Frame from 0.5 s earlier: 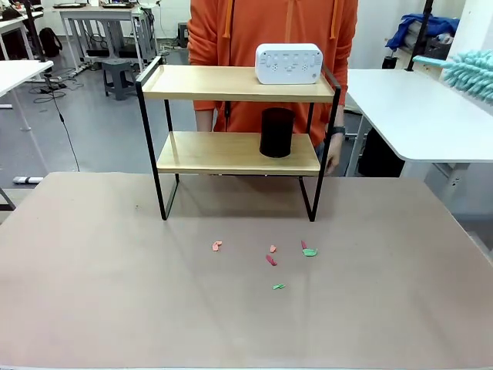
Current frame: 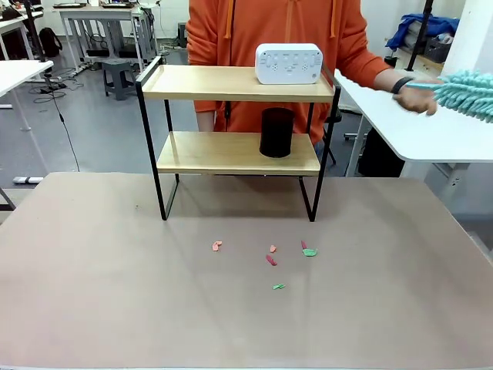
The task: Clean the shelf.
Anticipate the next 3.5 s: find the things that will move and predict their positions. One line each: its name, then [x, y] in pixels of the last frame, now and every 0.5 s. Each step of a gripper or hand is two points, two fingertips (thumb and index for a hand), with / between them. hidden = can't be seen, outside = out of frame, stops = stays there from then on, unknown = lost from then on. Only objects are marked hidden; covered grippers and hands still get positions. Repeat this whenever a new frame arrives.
teal microfiber duster: [466, 93] [463, 91] [461, 89] [432, 80] [342, 42] [299, 27] [290, 26] [293, 25]
left gripper: outside outside outside outside [10, 99]/[22, 150] [45, 118]/[52, 167] [91, 144]/[93, 190] [90, 144]/[92, 190]
right gripper: outside outside outside outside [463, 83]/[451, 141] [429, 92]/[420, 147] [385, 103]/[380, 155] [389, 101]/[384, 153]
hand on the right: [442, 82]/[431, 113] [437, 79]/[426, 101] [432, 75]/[421, 90] [416, 72]/[405, 85] outside outside outside outside

